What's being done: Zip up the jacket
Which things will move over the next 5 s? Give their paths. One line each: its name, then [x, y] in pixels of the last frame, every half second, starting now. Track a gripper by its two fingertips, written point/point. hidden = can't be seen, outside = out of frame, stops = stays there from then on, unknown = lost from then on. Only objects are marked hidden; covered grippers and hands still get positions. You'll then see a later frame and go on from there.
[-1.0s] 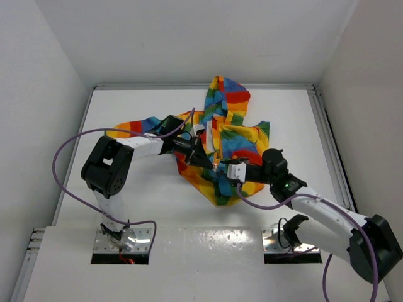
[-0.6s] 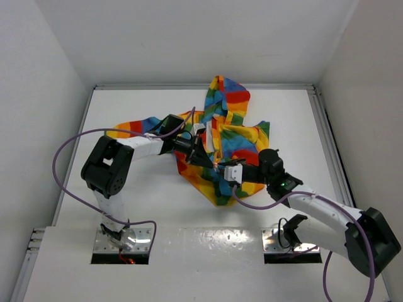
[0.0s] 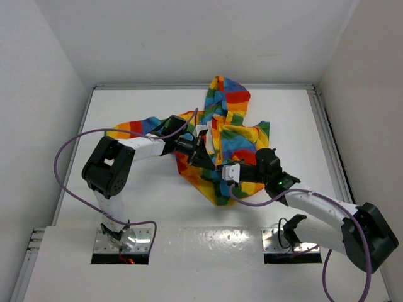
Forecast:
robot's left gripper: [215, 168]/[215, 168] [215, 168]/[215, 168] [216, 168]/[216, 168] [217, 168]/[217, 168] [217, 168]/[217, 168] [218, 167]/[218, 167] [218, 171]/[218, 171] [209, 181]/[209, 181] [192, 186]/[192, 186] [173, 173]/[173, 173] [152, 150]/[163, 161]
robot's right gripper: [216, 170]/[216, 166] [215, 166]/[215, 165] [215, 165]/[215, 164] [215, 164]/[215, 163] [216, 163]/[216, 162] [216, 163]/[216, 162] [217, 158]/[217, 157] [221, 152]/[222, 151] [239, 128]/[239, 128] [265, 101]/[265, 100] [275, 99]/[286, 92]

